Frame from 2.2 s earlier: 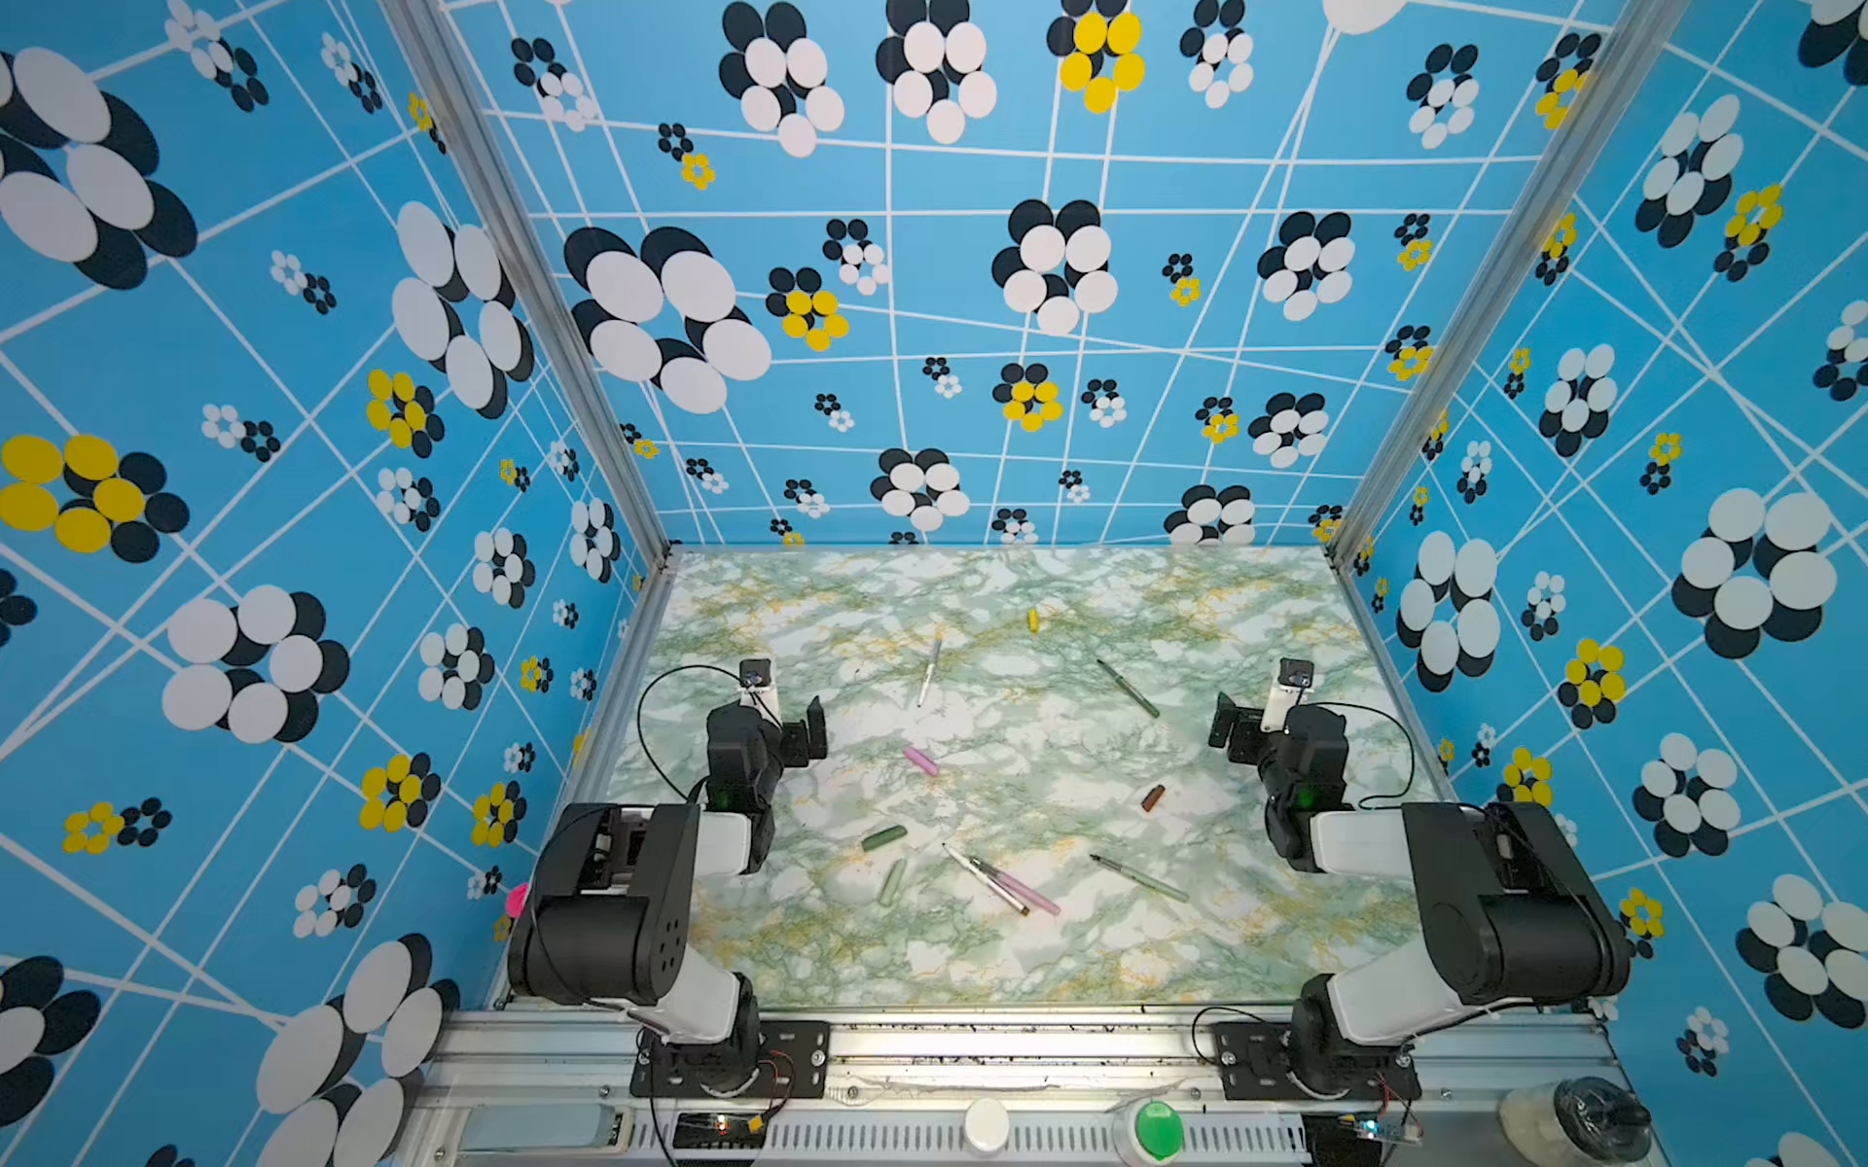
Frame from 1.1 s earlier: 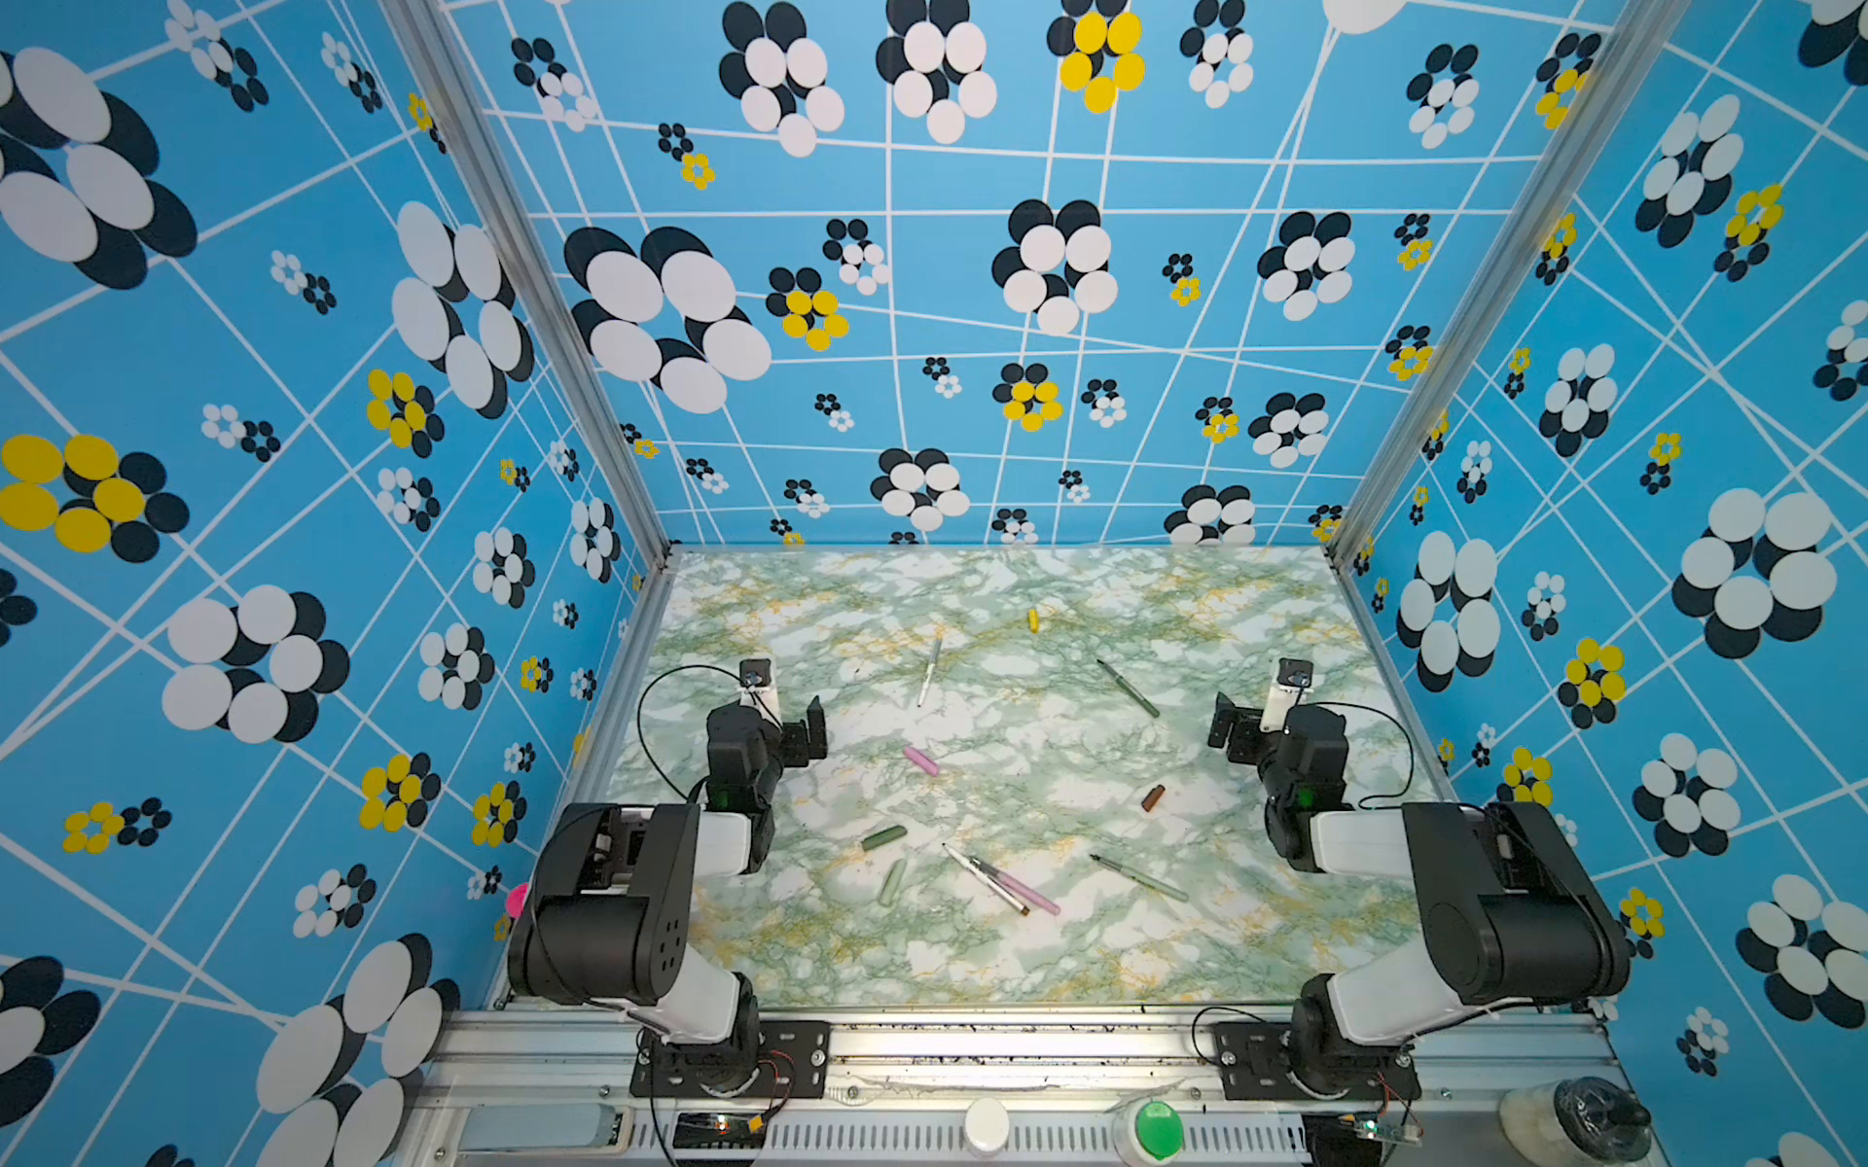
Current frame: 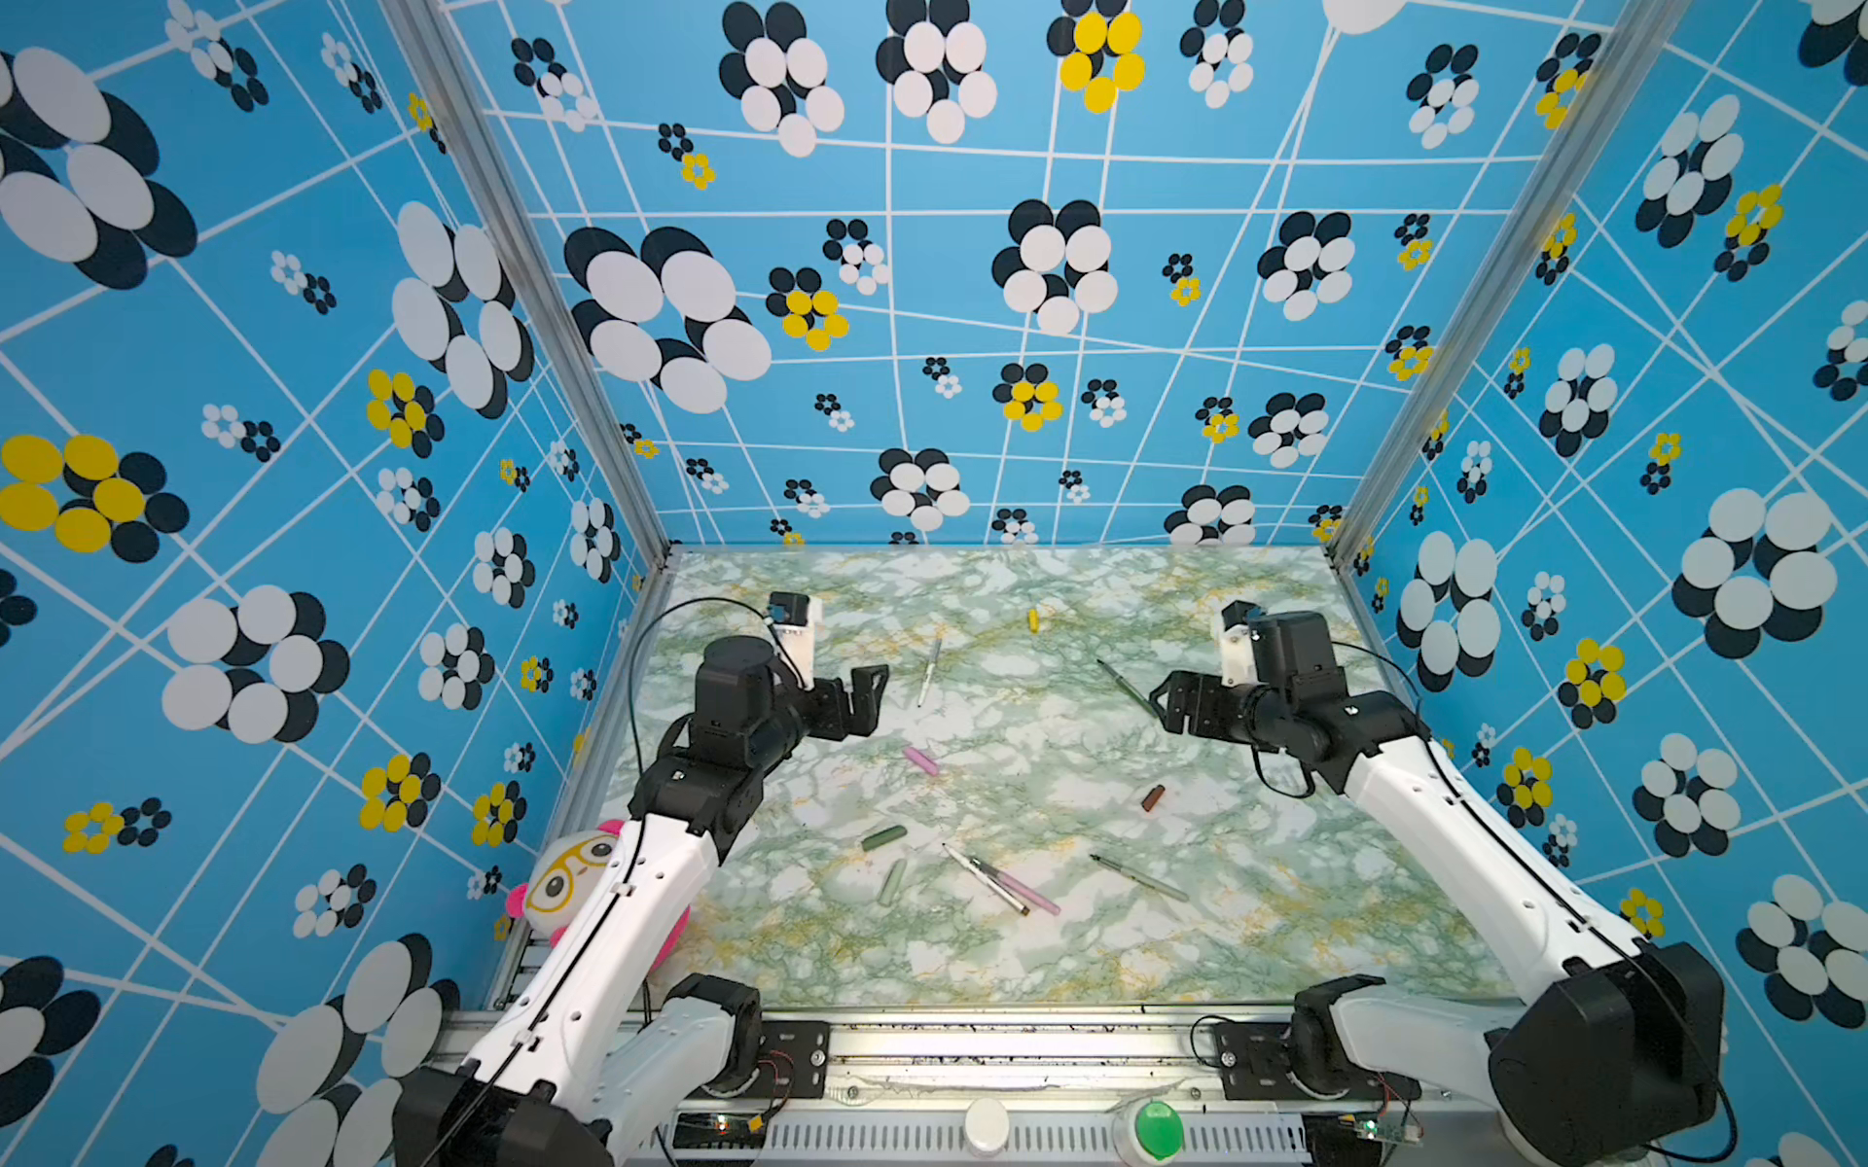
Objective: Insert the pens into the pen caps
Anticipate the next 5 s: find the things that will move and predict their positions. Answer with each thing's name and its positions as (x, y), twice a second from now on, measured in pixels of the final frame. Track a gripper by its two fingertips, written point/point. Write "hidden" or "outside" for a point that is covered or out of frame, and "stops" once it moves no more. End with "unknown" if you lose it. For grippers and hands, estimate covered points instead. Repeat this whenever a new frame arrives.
light green pen: (1138, 875) (1138, 875) (1138, 875) (1138, 875) (1137, 881) (1133, 883) (1105, 814) (1039, 694) (1001, 678) (988, 679) (938, 702)
robot's left gripper: (816, 662)/(886, 672) (946, 740)/(995, 802) (948, 743)/(996, 806) (948, 742)/(995, 806) (944, 740)/(993, 804) (943, 739)/(992, 802) (942, 741)/(994, 796) (946, 705)/(982, 721) (974, 706)/(997, 707) (991, 710)/(1004, 711) (999, 712)/(1003, 713)
robot's right gripper: (1153, 699)/(1213, 708) (1119, 839)/(1174, 824) (1106, 873)/(1153, 855) (1109, 875)/(1143, 860) (1122, 880)/(1140, 872) (1125, 878)/(1132, 874) (1091, 795)/(1098, 792) (1037, 673)/(1042, 673) (997, 666)/(1001, 666) stops

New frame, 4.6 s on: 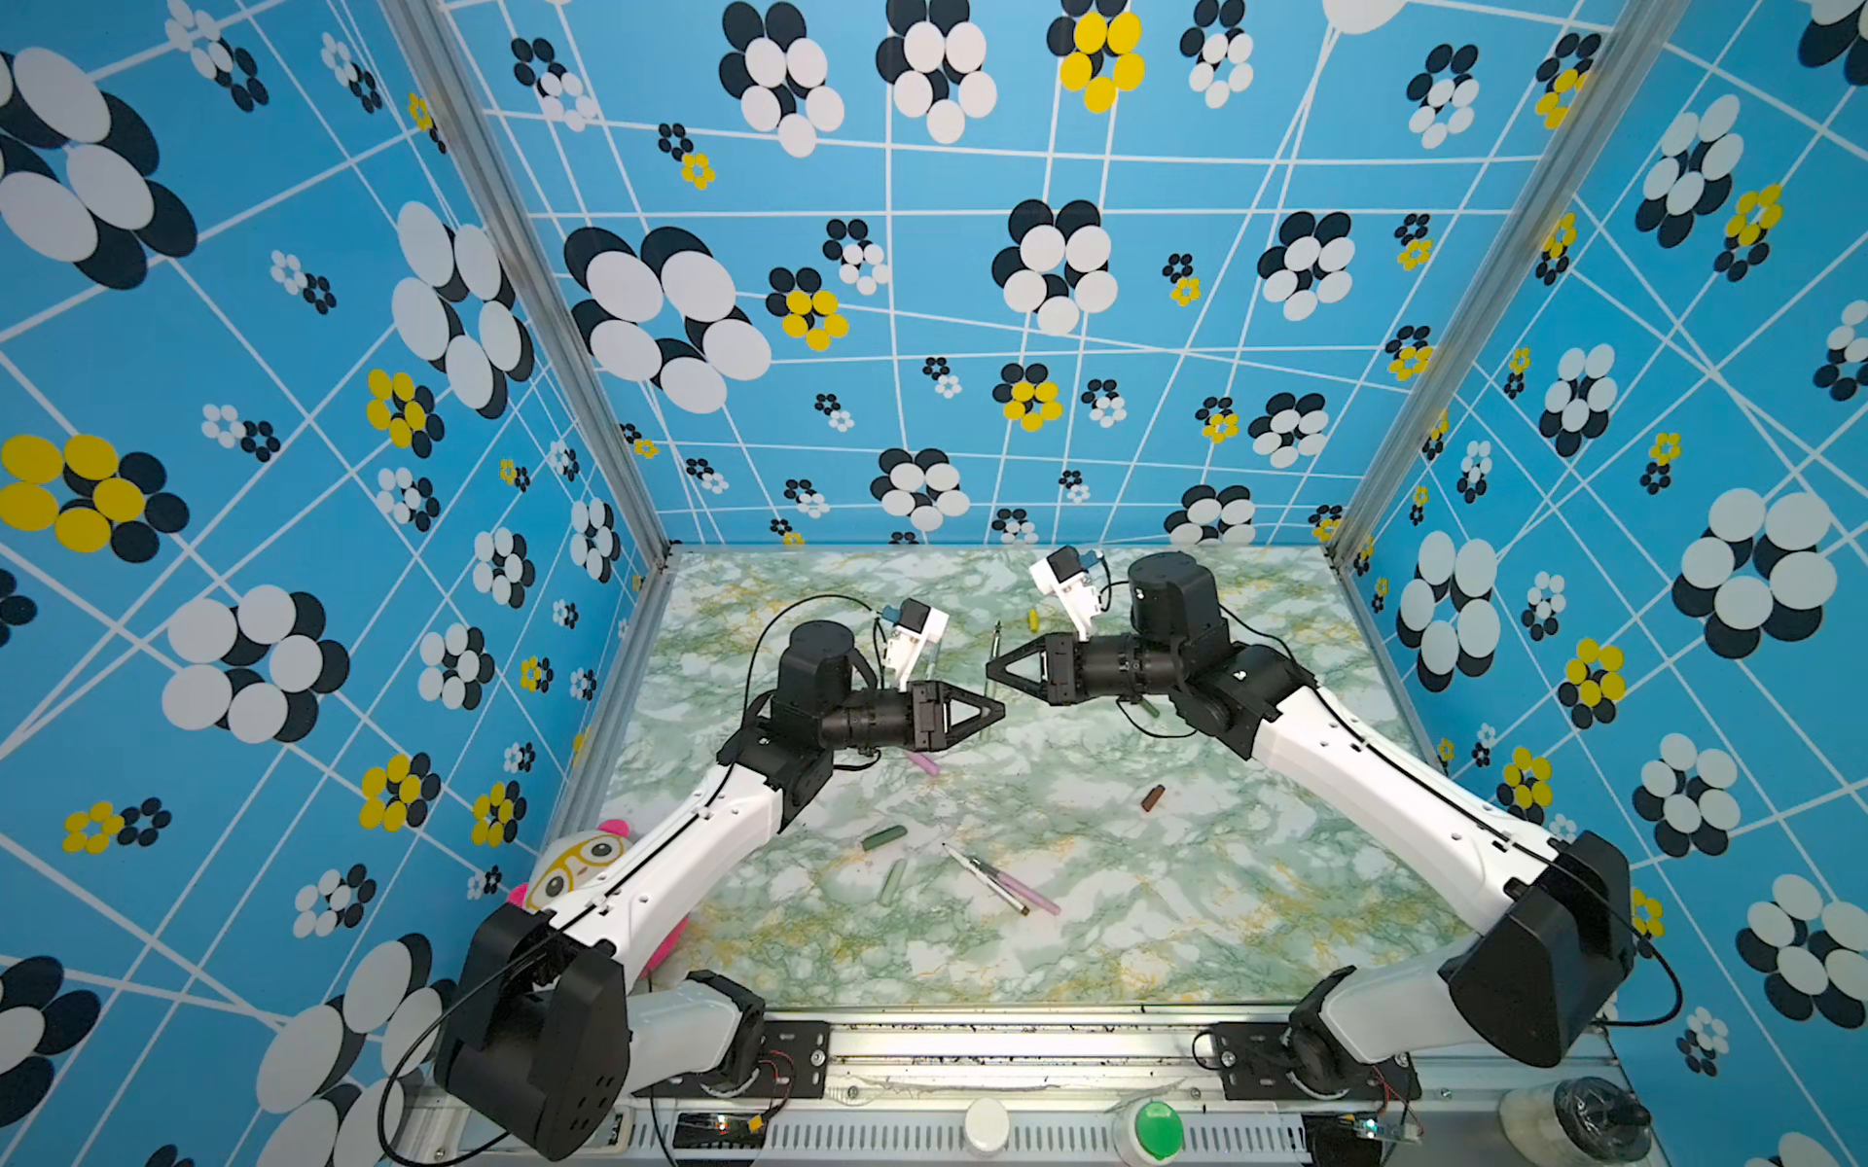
light green pen: (986, 680) (926, 708) (865, 736) (827, 782) (819, 834) (812, 832) (812, 828) (818, 822) (862, 808) (933, 784) (966, 768)
light green pen cap: (890, 881) (890, 881) (890, 881) (890, 881) (890, 881) (890, 881) (894, 874) (899, 863) (955, 798) (1037, 767) (1067, 781)
robot's left gripper: (993, 710)/(1003, 711) (998, 712)/(1001, 713) (882, 721)/(890, 721) (839, 838)/(847, 836) (832, 872)/(839, 870) (828, 870)/(835, 868) (827, 870)/(834, 867) (829, 865)/(836, 863) (858, 838)/(864, 836) (952, 808)/(960, 809) (968, 796)/(976, 797)
robot's right gripper: (988, 670)/(991, 670) (985, 672)/(989, 672) (979, 689)/(1008, 689) (924, 813)/(966, 811) (892, 855)/(930, 857) (886, 868)/(916, 868) (894, 874)/(907, 874) (897, 870)/(907, 869) (927, 775)/(938, 776) (1057, 759)/(1066, 760) (1061, 771)/(1074, 771)

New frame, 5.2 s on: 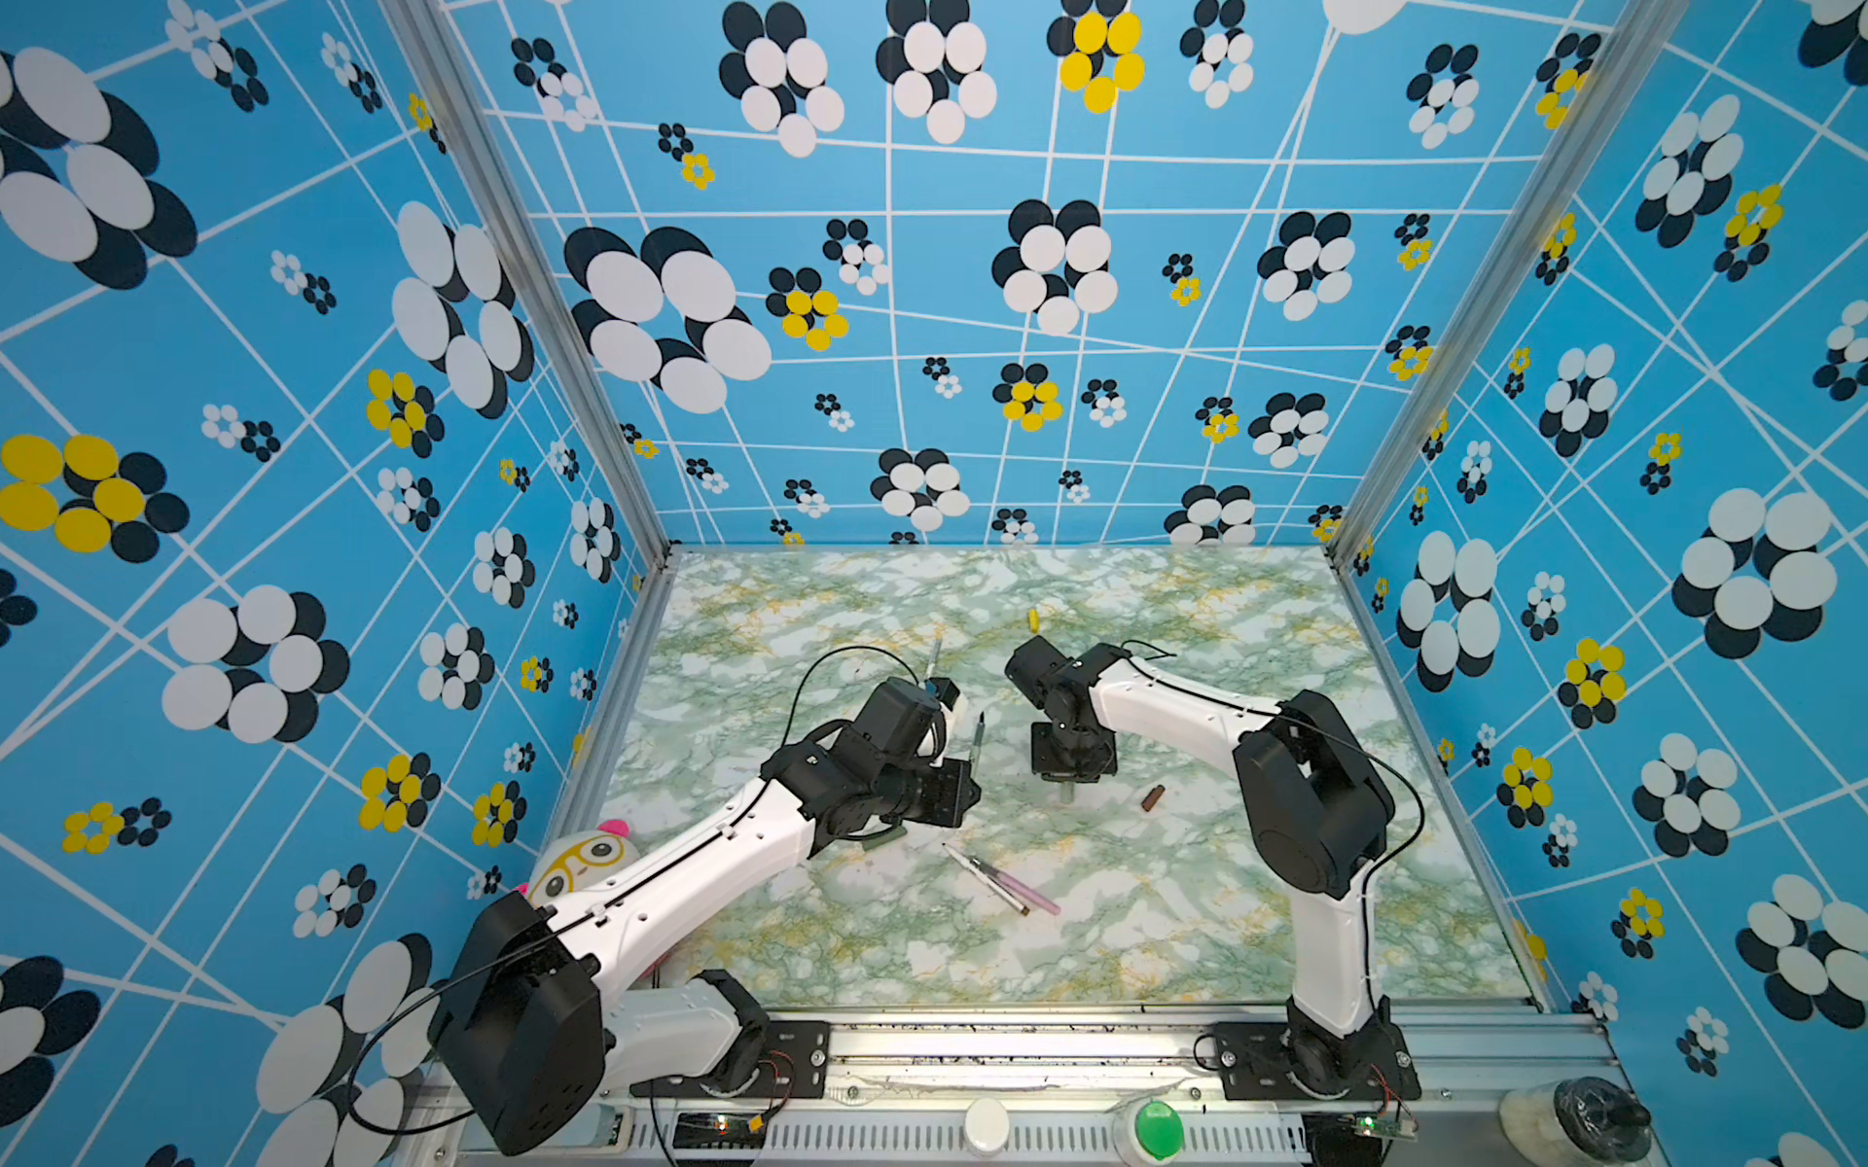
light green pen: (969, 764) (975, 768) (977, 771) (991, 774) (1013, 779) (1024, 775) (1027, 770) (1027, 770) (1027, 764) (1024, 761) (1020, 751)
light green pen cap: (1068, 785) (1068, 785) (1068, 778) (1076, 743) (1057, 699) (1043, 693) (1043, 700) (1039, 700) stops
robot's left gripper: (971, 795)/(978, 796) (976, 796)/(983, 798) (975, 798)/(982, 800) (998, 801)/(1005, 803) (1017, 804)/(1024, 805) (1028, 807)/(1035, 808) (1031, 802)/(1037, 803) (1030, 799)/(1037, 801) (1029, 796)/(1036, 797) stops
robot's right gripper: (1061, 777)/(1075, 777) (1060, 785)/(1084, 786) (1062, 784)/(1072, 785) (1079, 732)/(1088, 734) (1051, 681)/(1059, 684) (1041, 676)/(1048, 680) (1041, 685)/(1048, 690) (1035, 686)/(1042, 690) (1035, 690)/(1043, 694) (1026, 689)/(1034, 693) (1022, 685)/(1029, 688)

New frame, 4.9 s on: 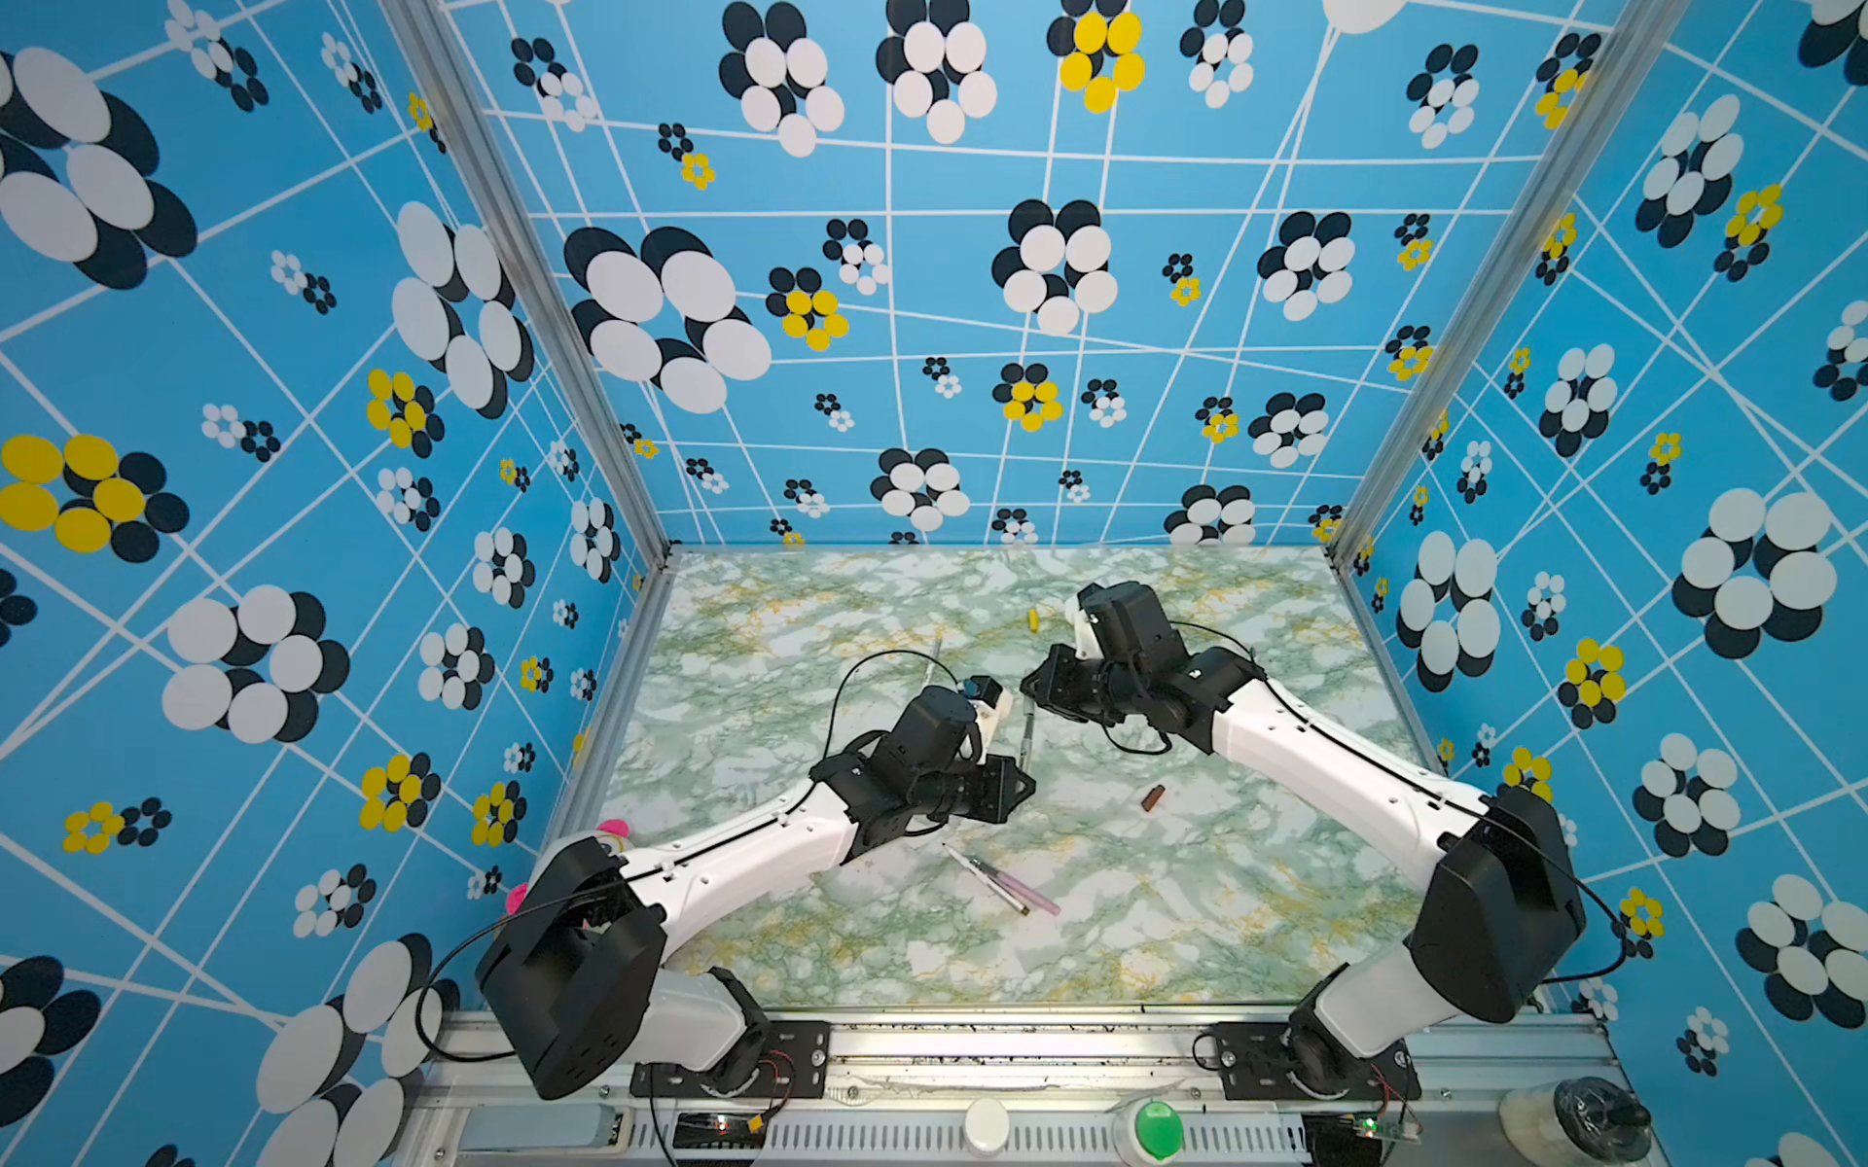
light green pen: (1022, 753) (1016, 744) (1007, 729) (992, 726) (990, 726) (989, 726) (989, 725) (986, 721) (989, 708) (1004, 691) (1017, 688)
light green pen cap: (1027, 700) (1022, 700) (1010, 703) (1010, 671) (1002, 675) (996, 682) (995, 686) (992, 684) (995, 673) (1007, 659) (1020, 655)
robot's left gripper: (1026, 785)/(1033, 786) (1020, 768)/(1027, 769) (1011, 756)/(1017, 758) (992, 759)/(999, 761) (987, 756)/(994, 759) (988, 757)/(995, 759) (993, 756)/(1000, 758) (987, 749)/(994, 751) (989, 738)/(996, 740) (1002, 715)/(1009, 716) (1023, 718)/(1030, 719)
robot's right gripper: (1022, 686)/(1030, 689) (1019, 684)/(1026, 687) (1005, 691)/(1025, 697) (1010, 658)/(1041, 667) (1001, 663)/(1030, 672) (995, 671)/(1006, 674) (995, 671)/(1002, 673) (989, 669)/(996, 671) (992, 663)/(998, 665) (1006, 651)/(1031, 659) (1014, 676)/(1035, 682)

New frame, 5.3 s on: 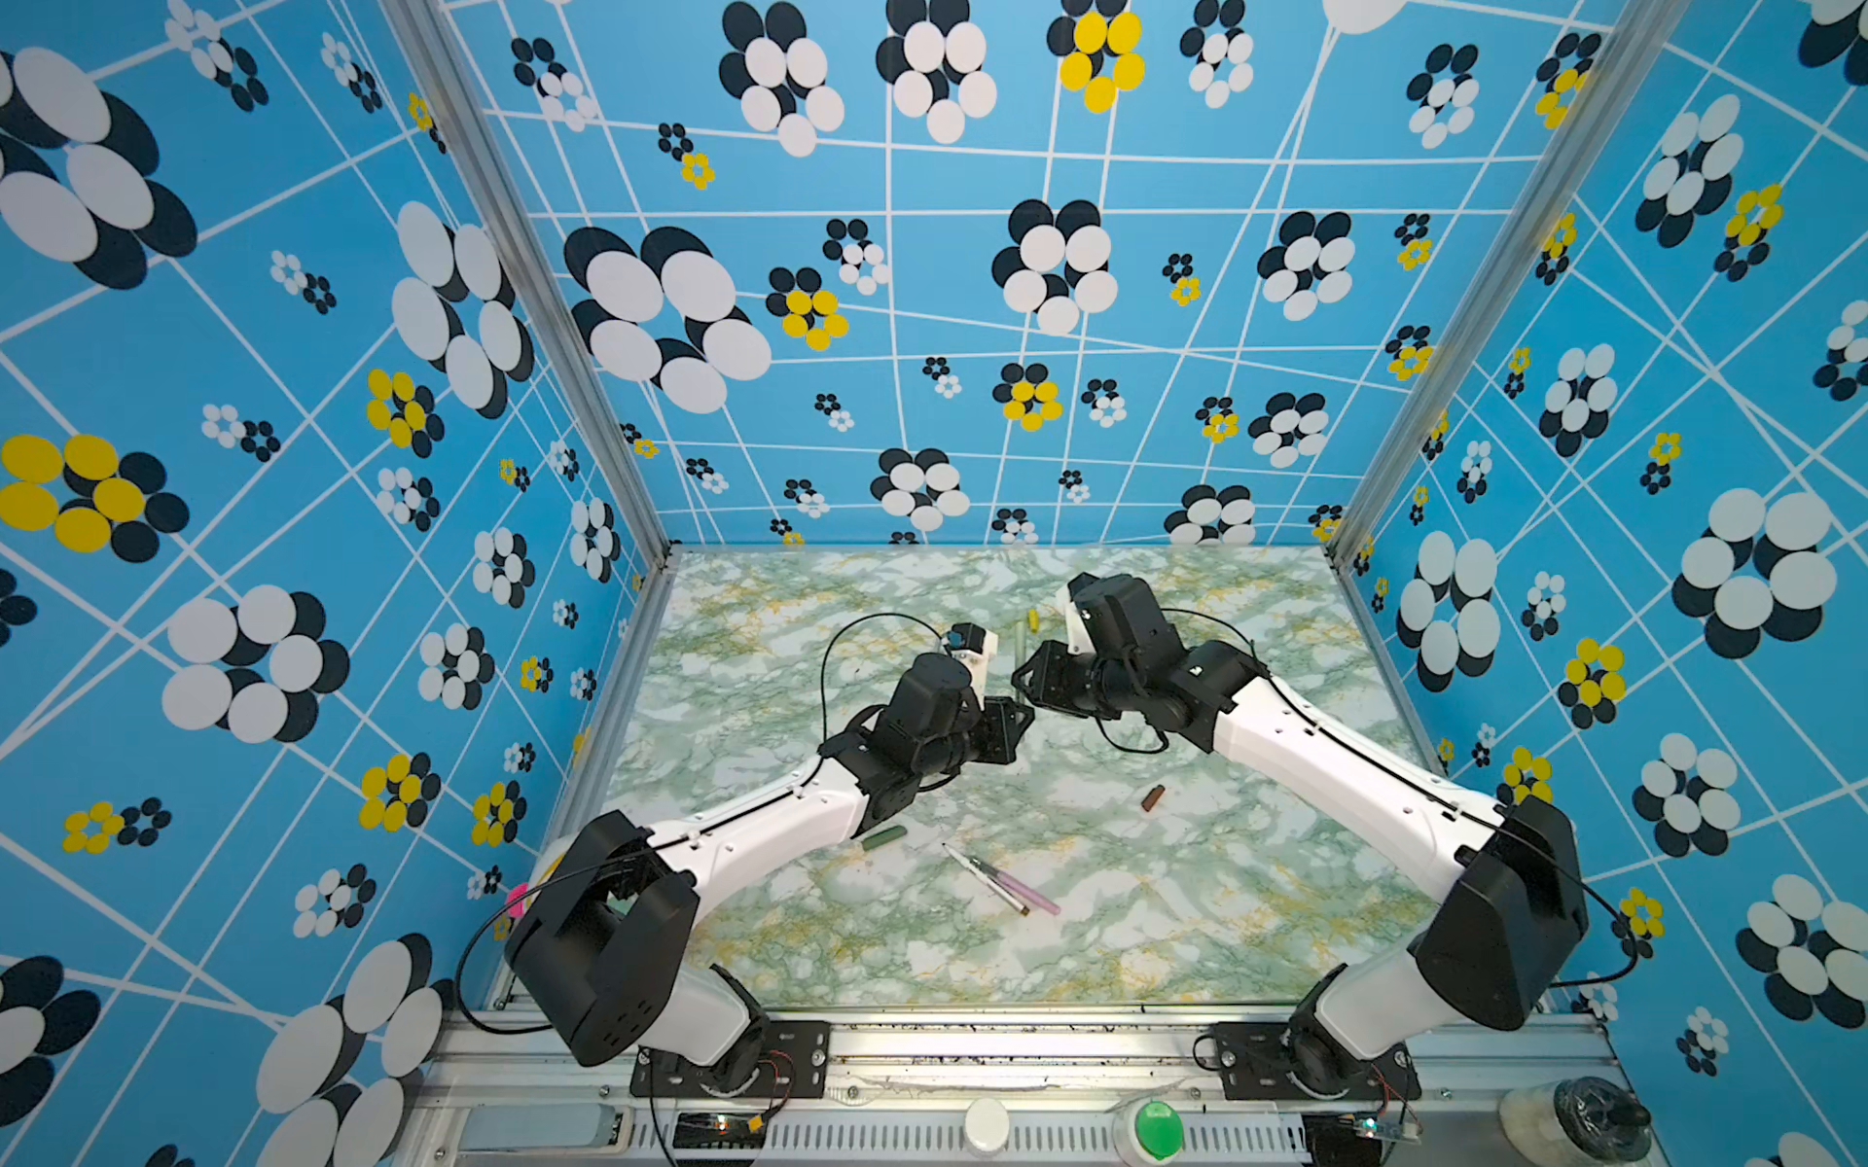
light green pen: (1024, 686) (1027, 685) (1036, 683) (1036, 691) (1024, 715) (1030, 726) stops
light green pen cap: (1027, 654) (1029, 651) (1036, 648) hidden hidden hidden hidden hidden (1022, 703) stops
robot's left gripper: (1026, 714)/(1033, 714) (1026, 714)/(1032, 714) (1013, 715)/(1045, 717) (959, 751)/(1011, 773) (937, 731)/(999, 766) stops
robot's right gripper: (1014, 679)/(1029, 683) (1011, 690)/(1020, 692) (1020, 671)/(1026, 673) (1028, 687)/(1035, 688) (1013, 725)/(1020, 725) (1025, 730)/(1034, 730) (1027, 724)/(1036, 723) (1025, 721)/(1038, 721) (1059, 665)/(1097, 666) (1116, 677)/(1159, 680) (1118, 689)/(1145, 690)

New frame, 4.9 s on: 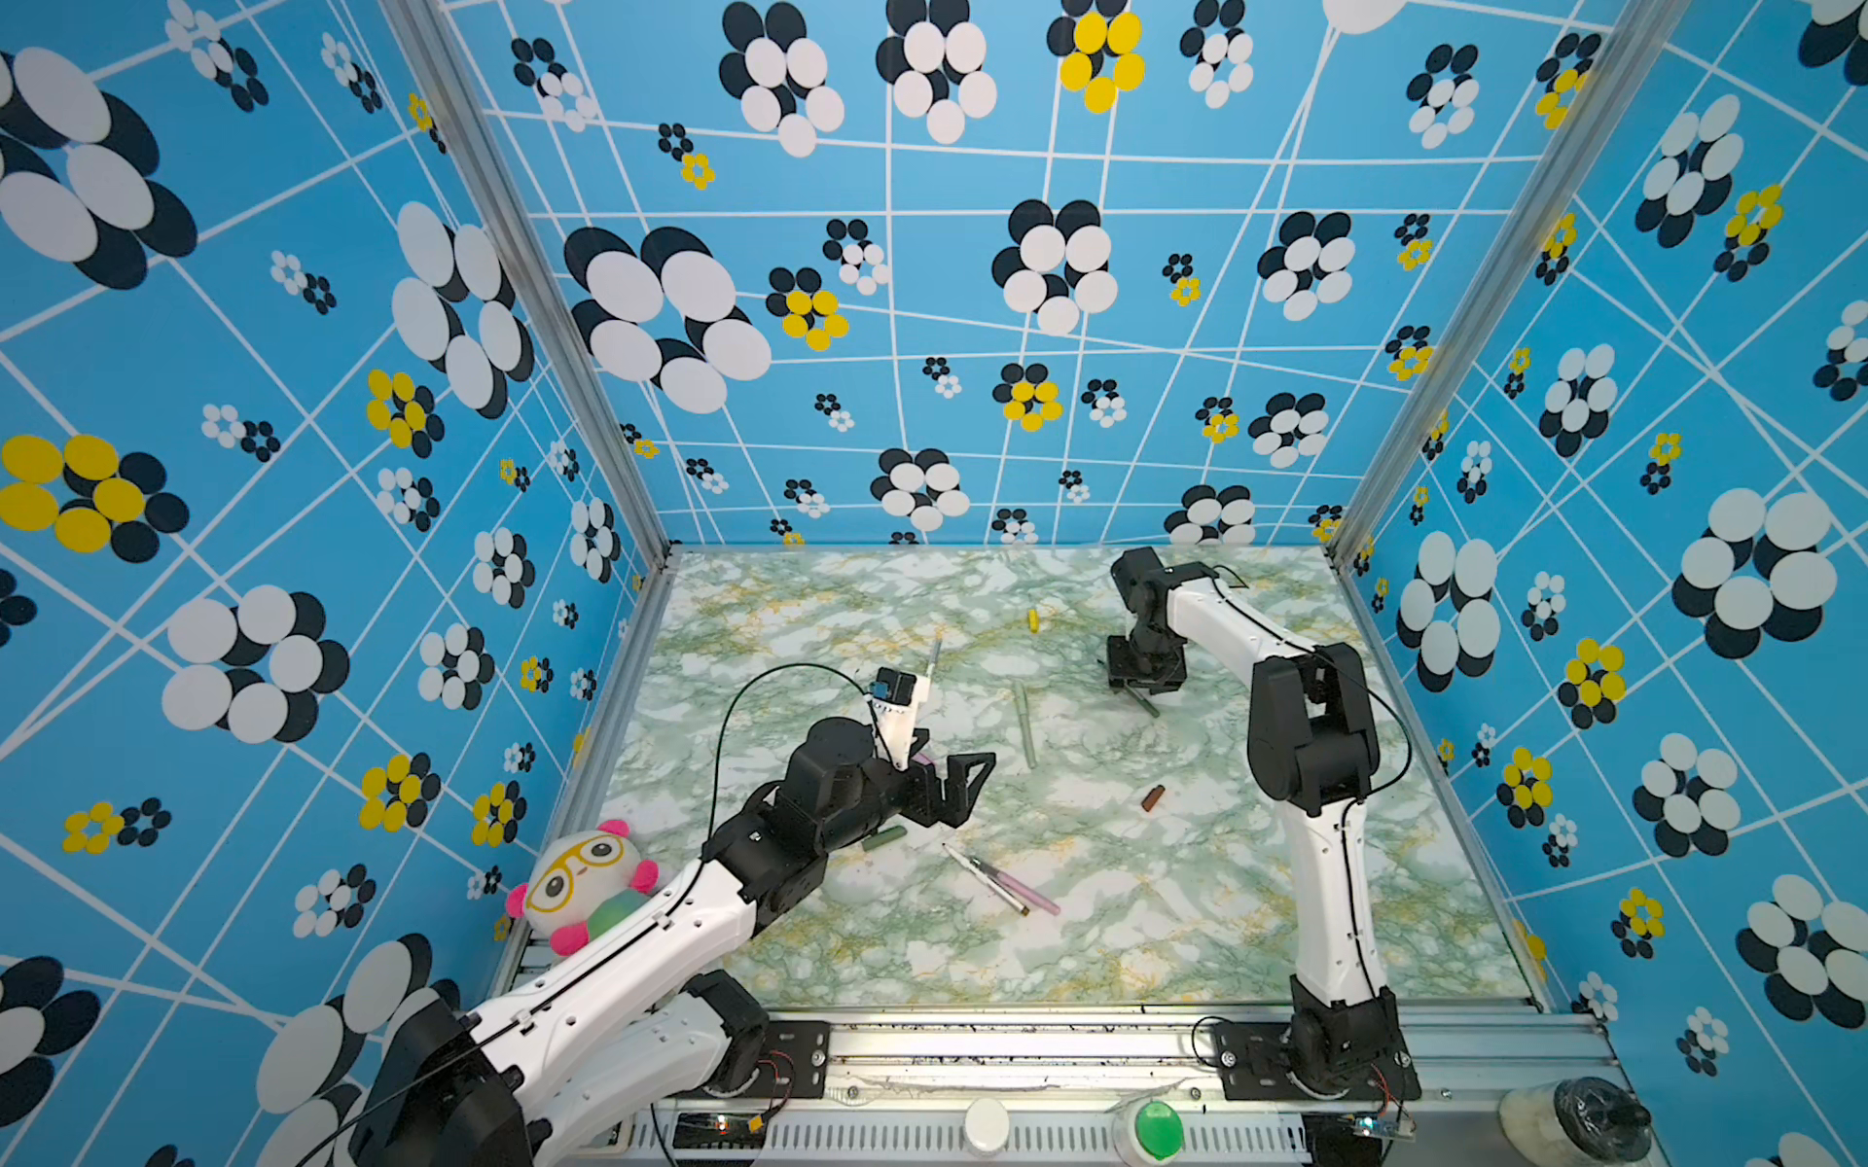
dark green pen: (1127, 686) (1130, 686) (1130, 686) (1116, 661) (1039, 640) (1011, 647) (1009, 648) (1007, 648) (945, 667) (810, 718) (774, 724)
robot's left gripper: (930, 735)/(992, 759) (934, 736)/(996, 758) (938, 732)/(999, 753) (941, 726)/(1000, 746) (988, 712)/(1028, 717) (1012, 702)/(1040, 701) (1013, 687)/(1028, 686) (1015, 682)/(1019, 681) (958, 695)/(964, 694) (803, 768)/(811, 766) (775, 755)/(785, 755)
robot's right gripper: (1117, 689)/(1150, 691) (1122, 686)/(1138, 686) (1126, 684)/(1131, 685) (1113, 664)/(1118, 665) (1033, 636)/(1037, 637) (1009, 649)/(1012, 650) (1001, 653)/(1004, 653) (1001, 649)/(1004, 649) (997, 638)/(1017, 641) (925, 768)/(962, 775) (868, 814)/(906, 827)

